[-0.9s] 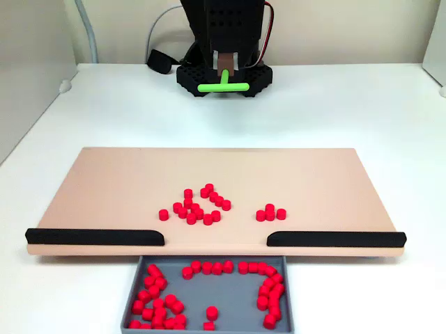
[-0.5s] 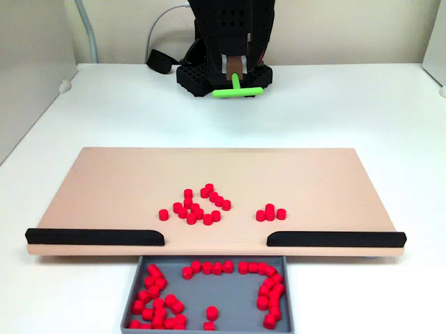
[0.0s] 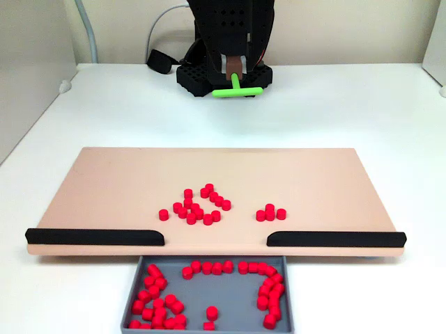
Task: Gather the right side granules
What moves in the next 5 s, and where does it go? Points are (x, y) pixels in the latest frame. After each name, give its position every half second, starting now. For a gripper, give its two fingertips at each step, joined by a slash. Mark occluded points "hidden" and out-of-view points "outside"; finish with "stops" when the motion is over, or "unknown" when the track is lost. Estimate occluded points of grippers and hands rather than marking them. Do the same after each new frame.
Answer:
green T-shaped pusher with brown grip: (236, 79) (236, 79) (234, 79) (230, 79) (210, 85) (174, 106) (133, 131) (124, 160) (121, 191) (137, 201) (157, 202)
red cylindrical granule: (164, 215) (164, 215) (164, 215) (164, 215) (164, 215) (164, 215) (164, 215) (164, 215) (164, 215) (168, 216) (189, 220)
red cylindrical granule: (178, 207) (178, 207) (178, 207) (178, 207) (178, 207) (178, 207) (178, 207) (178, 207) (178, 207) (179, 207) (193, 207)
red cylindrical granule: (183, 213) (183, 213) (183, 213) (183, 213) (183, 213) (183, 213) (183, 213) (183, 213) (183, 213) (184, 213) (195, 214)
red cylindrical granule: (188, 194) (188, 194) (188, 194) (188, 194) (188, 194) (188, 194) (188, 194) (188, 194) (188, 194) (189, 194) (199, 194)
gripper: (223, 65)/(233, 65) (223, 65)/(232, 65) (221, 65)/(231, 65) (218, 65)/(227, 65) (200, 67)/(208, 66) (141, 90)/(150, 88) (97, 123)/(103, 118) (89, 167)/(95, 162) (84, 191)/(90, 185) (102, 204)/(108, 197) (124, 206)/(128, 199)

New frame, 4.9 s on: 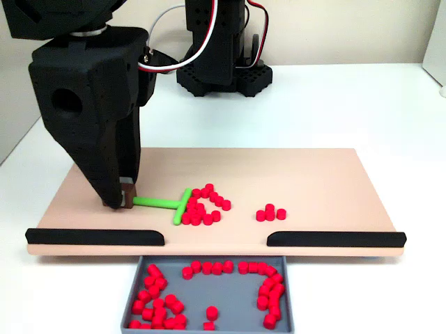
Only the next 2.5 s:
green T-shaped pusher with brown grip: (155, 202) (168, 202) (142, 195) (151, 149) (186, 116) (212, 108)
red cylindrical granule: (186, 219) (200, 224) (206, 226) stops
red cylindrical granule: (190, 207) (204, 208) (210, 208) stops
red cylindrical granule: (192, 214) (204, 214) (208, 214) stops
red cylindrical granule: (197, 193) (208, 196) (213, 198) stops
red cylindrical granule: (192, 202) (206, 203) (211, 203) stops
red cylindrical granule: (200, 208) (214, 208) (220, 207) stops
red cylindrical granule: (201, 214) (213, 215) (217, 215) stops
red cylindrical granule: (196, 220) (204, 220) stops
red cylindrical granule: (216, 216) (223, 217) stops
red cylindrical granule: (205, 193) (211, 192) stops
gripper: (119, 205)/(123, 199) (138, 208)/(142, 200) (105, 201)/(110, 195) (109, 142)/(118, 138) (195, 76)/(205, 76) (214, 76)/(224, 76)

